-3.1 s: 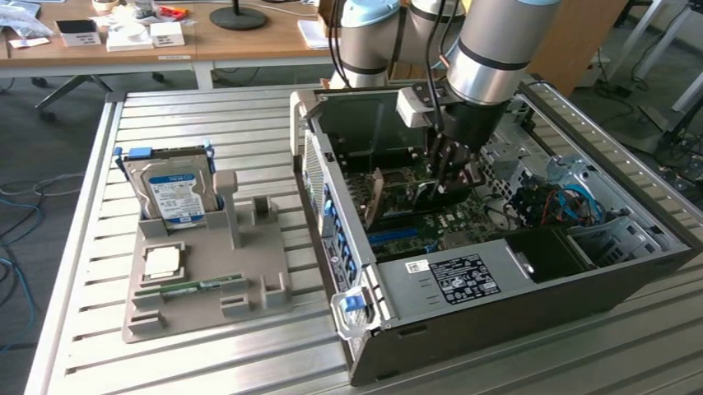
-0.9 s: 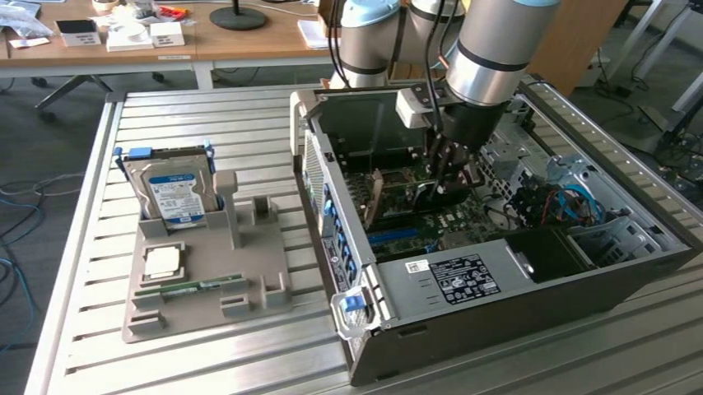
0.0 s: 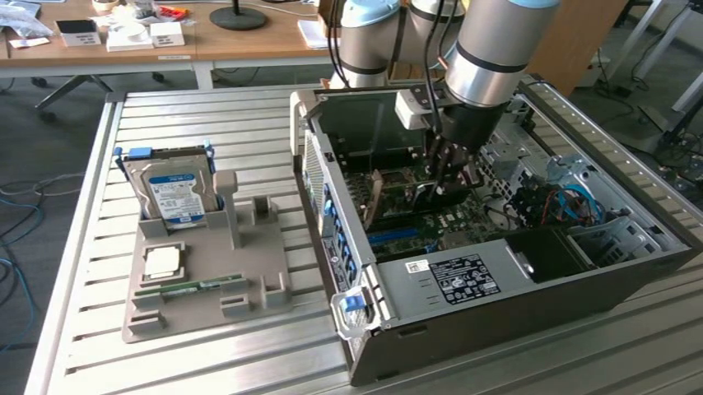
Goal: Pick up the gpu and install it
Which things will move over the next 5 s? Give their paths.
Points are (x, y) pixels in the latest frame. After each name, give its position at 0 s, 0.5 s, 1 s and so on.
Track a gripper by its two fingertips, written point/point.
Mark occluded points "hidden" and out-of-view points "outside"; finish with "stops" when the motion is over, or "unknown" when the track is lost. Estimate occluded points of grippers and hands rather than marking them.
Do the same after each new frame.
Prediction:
graphics card: (420, 196) (420, 196) (419, 197) (418, 198) (417, 198) (414, 200) (412, 202) (411, 203) stops
gripper: (430, 187)/(434, 196) (429, 187)/(434, 196) (429, 188)/(434, 196) (428, 189)/(433, 197) (428, 189)/(432, 198) (426, 191)/(430, 200) (423, 193)/(428, 201) (422, 194)/(426, 203) (422, 195)/(426, 204) stops

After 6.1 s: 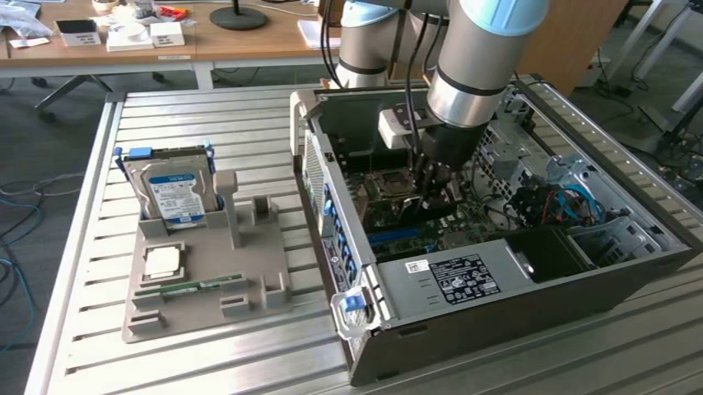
graphics card: (405, 210) (404, 210) (403, 210) (402, 211) (401, 212) (398, 213) (397, 213) (396, 214) stops
gripper: (417, 201)/(421, 209) (415, 201)/(419, 210) (415, 202)/(419, 211) (414, 203)/(418, 212) (412, 204)/(416, 212) (409, 204)/(413, 213) (408, 205)/(412, 213) (407, 205)/(411, 214) stops

